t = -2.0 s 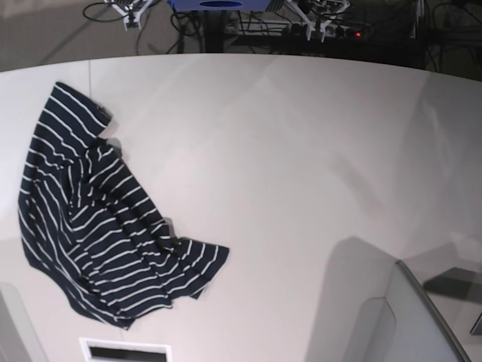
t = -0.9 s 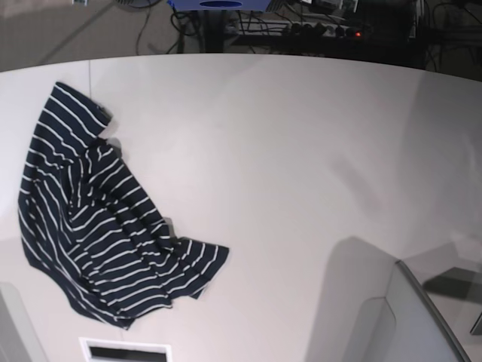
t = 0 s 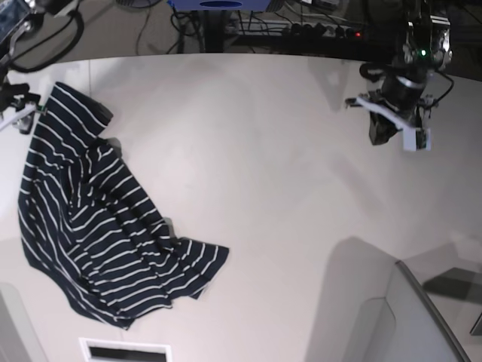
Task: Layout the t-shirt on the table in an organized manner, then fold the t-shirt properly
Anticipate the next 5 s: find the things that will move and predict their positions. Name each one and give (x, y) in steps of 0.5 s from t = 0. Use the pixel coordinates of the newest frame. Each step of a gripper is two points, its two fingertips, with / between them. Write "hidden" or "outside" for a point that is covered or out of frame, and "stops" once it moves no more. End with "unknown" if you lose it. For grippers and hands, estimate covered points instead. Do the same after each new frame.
navy striped t-shirt: (102, 222) (102, 222) (102, 220) (101, 209) (94, 205) (94, 205) (92, 204) (88, 200) (89, 200) (90, 202) (155, 191)
robot's left gripper: (372, 137)/(372, 137) (341, 143)/(341, 143) (329, 133)/(329, 133) (317, 134)/(317, 134) (215, 156)/(215, 156) (155, 202)/(152, 201) (155, 209)/(129, 197) (199, 207)/(173, 195) (342, 177)/(342, 177) (380, 152)/(380, 152) (379, 155)/(378, 155)
robot's right gripper: (30, 138)/(5, 131) (43, 139)/(17, 127) (44, 139)/(40, 138) (33, 111)/(33, 111) (15, 125)/(15, 125) (24, 116)/(24, 116) (35, 114)/(34, 114) (7, 126)/outside (55, 204)/(55, 204) (84, 212)/(83, 212) (189, 191)/(189, 191)

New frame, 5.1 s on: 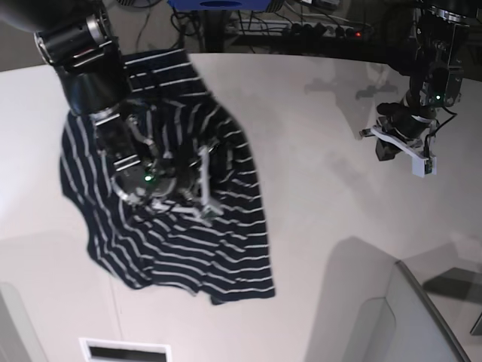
navy striped t-shirt: (172, 189) (185, 177) (185, 178) (193, 180) (200, 176) (184, 172) (185, 171) (186, 170) (179, 172) stops
robot's left gripper: (379, 155)/(379, 155) (300, 199)/(300, 199) (243, 223)/(243, 223) (297, 208)/(296, 208) (318, 187)/(318, 187) (367, 190)/(367, 190) (355, 187)/(354, 187) (373, 169)/(372, 168) (391, 170)/(391, 170) (360, 205)/(360, 205) (410, 152)/(410, 152)
robot's right gripper: (213, 180)/(213, 181) (143, 183)/(142, 183) (135, 161)/(135, 162) (122, 180)/(122, 180) (104, 186)/(103, 186) (83, 182)/(82, 182) (123, 225)/(122, 225) (76, 220)/(76, 220) (68, 218)/(67, 218) (105, 178)/(104, 178) (98, 157)/(97, 157)

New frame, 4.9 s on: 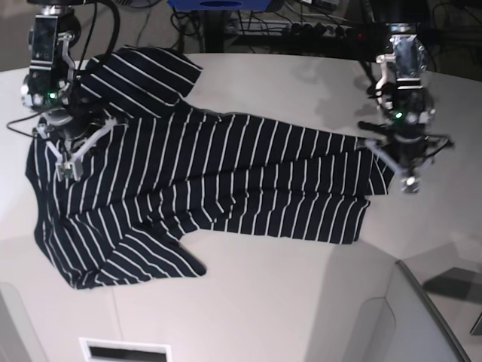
robot's left gripper: (402, 168)/(402, 168) (419, 128)/(406, 134) (415, 123)/(389, 135) (415, 123)/(391, 134) (415, 122)/(391, 133) (407, 124)/(385, 136) (404, 148)/(384, 162) (399, 149)/(388, 156) (395, 150)/(393, 151) (412, 211)/(410, 211) (407, 193)/(405, 194)
robot's right gripper: (102, 157)/(102, 157) (80, 145)/(60, 134) (80, 114)/(56, 99) (119, 107)/(93, 98) (120, 99)/(107, 94) (113, 92)/(111, 92) (113, 92)/(111, 92) (113, 92)/(111, 92) (108, 93)/(107, 93) (60, 178)/(58, 178) (49, 182)/(48, 182)

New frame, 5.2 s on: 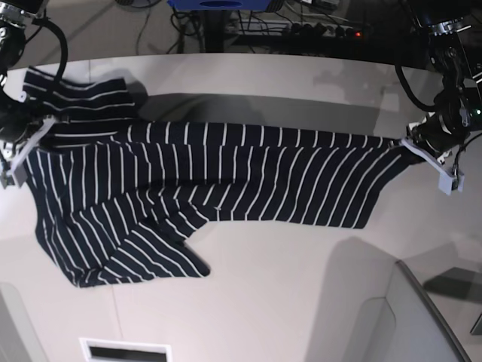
navy striped t-shirt: (179, 178) (179, 210) (198, 254) (205, 305) (203, 328) (198, 336) (193, 310) (199, 254) (211, 211) (211, 196) (212, 192)
robot's left gripper: (406, 157)/(404, 158) (377, 210)/(375, 211) (361, 305)/(359, 305) outside outside outside (401, 360)/(399, 360) (410, 228)/(408, 228) (394, 146)/(391, 145) (397, 130)/(395, 129) (464, 143)/(433, 143)
robot's right gripper: (54, 147)/(52, 147) (58, 222)/(56, 222) (50, 324)/(48, 324) outside outside outside (11, 338)/(10, 338) (37, 224)/(36, 224) (59, 148)/(57, 148) (70, 115)/(67, 116) (44, 177)/(13, 179)

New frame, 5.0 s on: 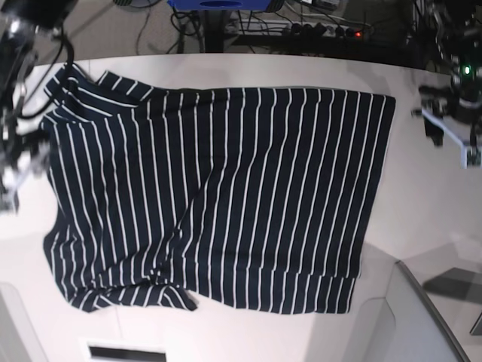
navy striped t-shirt: (212, 192) (220, 192) (227, 192) (229, 192) (229, 191) (224, 189) stops
robot's left gripper: (464, 143)/(433, 143) (385, 179)/(384, 179) (405, 161)/(404, 161) (421, 184)/(421, 184) (416, 162)/(416, 162) (426, 152)/(426, 152) (421, 156)/(421, 156) (432, 144)/(432, 144) (437, 151)/(437, 151) (437, 149)/(437, 149) (433, 149)/(433, 149)
robot's right gripper: (44, 177)/(13, 179) (64, 181)/(63, 181) (85, 165)/(85, 165) (76, 195)/(76, 195) (87, 230)/(86, 230) (54, 216)/(54, 216) (40, 239)/(39, 239) (84, 135)/(63, 131) (98, 85)/(70, 80) (92, 74)/(71, 70) (67, 87)/(66, 87)

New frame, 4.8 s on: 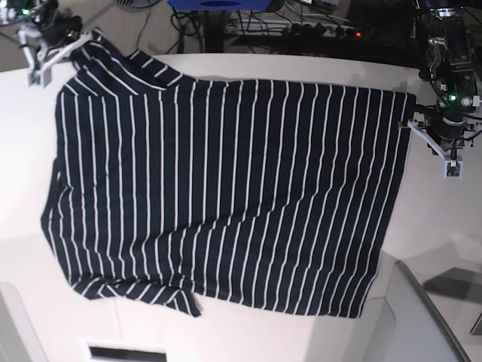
navy striped t-shirt: (222, 188) (222, 189) (222, 189) (225, 194) (229, 199) (232, 204) (232, 203) (232, 202) (225, 198) (212, 191) (212, 189)
robot's left gripper: (435, 149)/(435, 149) (433, 149)/(433, 149) (433, 150)/(433, 150) (431, 139)/(431, 139) (430, 140)/(430, 140) (430, 140)/(430, 140) (430, 140)/(430, 140) (431, 140)/(430, 140) (432, 142)/(432, 142) (399, 153)/(399, 153) (395, 137)/(395, 137)
robot's right gripper: (79, 63)/(77, 63) (65, 109)/(63, 109) (74, 119)/(72, 119) (86, 152)/(84, 152) (123, 208)/(121, 208) (142, 184)/(109, 191) (153, 150)/(121, 154) (151, 149)/(150, 149) (100, 108)/(99, 108) (124, 58)/(123, 58) (92, 79)/(80, 74)

